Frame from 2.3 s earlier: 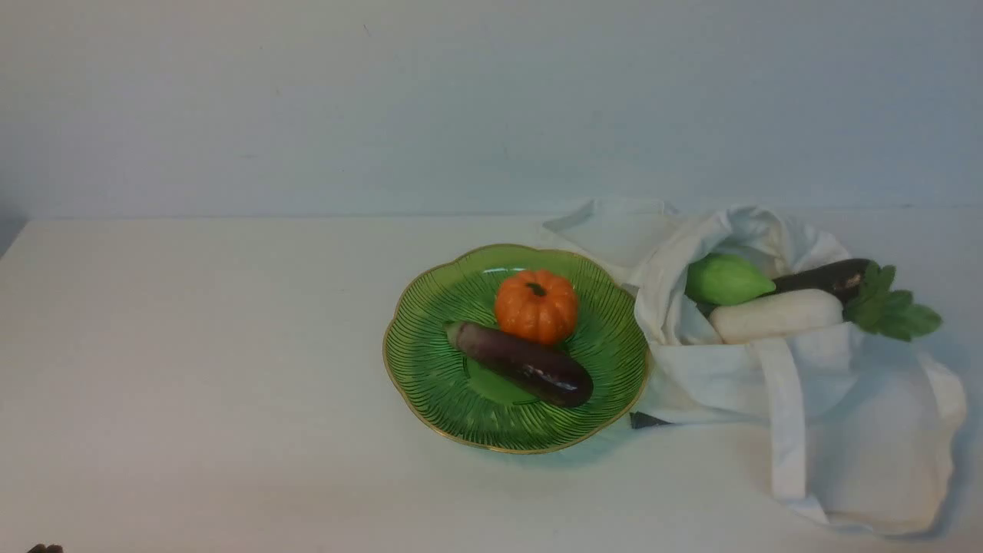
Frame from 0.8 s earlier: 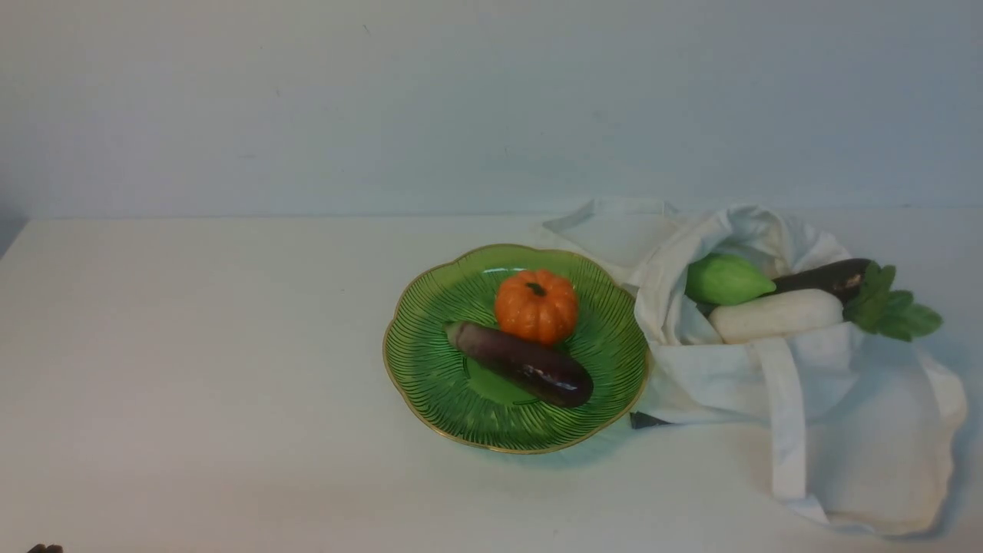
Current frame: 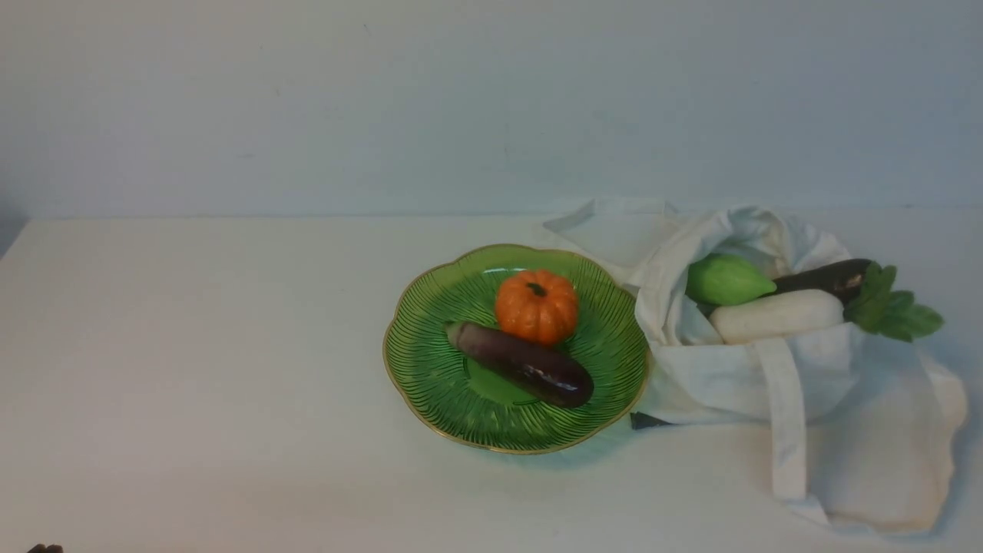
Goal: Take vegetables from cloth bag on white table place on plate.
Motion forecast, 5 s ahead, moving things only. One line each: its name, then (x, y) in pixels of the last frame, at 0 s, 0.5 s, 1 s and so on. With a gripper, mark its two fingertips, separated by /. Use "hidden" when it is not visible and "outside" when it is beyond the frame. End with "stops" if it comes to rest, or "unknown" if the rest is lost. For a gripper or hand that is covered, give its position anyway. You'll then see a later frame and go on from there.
white radish with green leaves: (814, 312) (814, 312) (814, 312) (814, 312) (813, 313) (808, 316) (811, 313) (848, 224) (656, 215) (610, 270) (564, 326)
light green gourd: (727, 280) (727, 280) (727, 280) (727, 280) (728, 279) (738, 273) (743, 269) stops
robot's right gripper: outside (978, 465)/(978, 465) (827, 308)/(861, 312) (798, 276)/(852, 267) (779, 313)/(831, 300) (772, 339)/(831, 323) (794, 325)/(840, 311) (834, 231)/(890, 218) (639, 224)/(693, 219) (548, 355)/(601, 341) (553, 331)/(626, 306)

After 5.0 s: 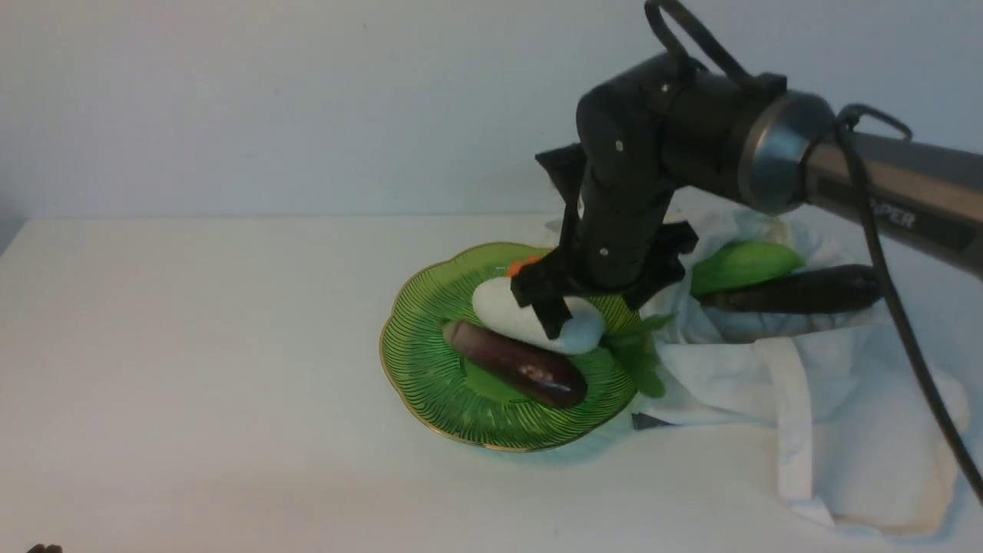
white radish with green leaves: (564, 326) (547, 339) (538, 347) stops
purple eggplant: (518, 364) (504, 377) stops
robot's right gripper: (553, 331)/(626, 306) (529, 173)/(600, 149) (893, 143)/(897, 142) (870, 408)/(870, 408) (861, 425)/(861, 425) (861, 440)/(861, 440) outside outside outside stops

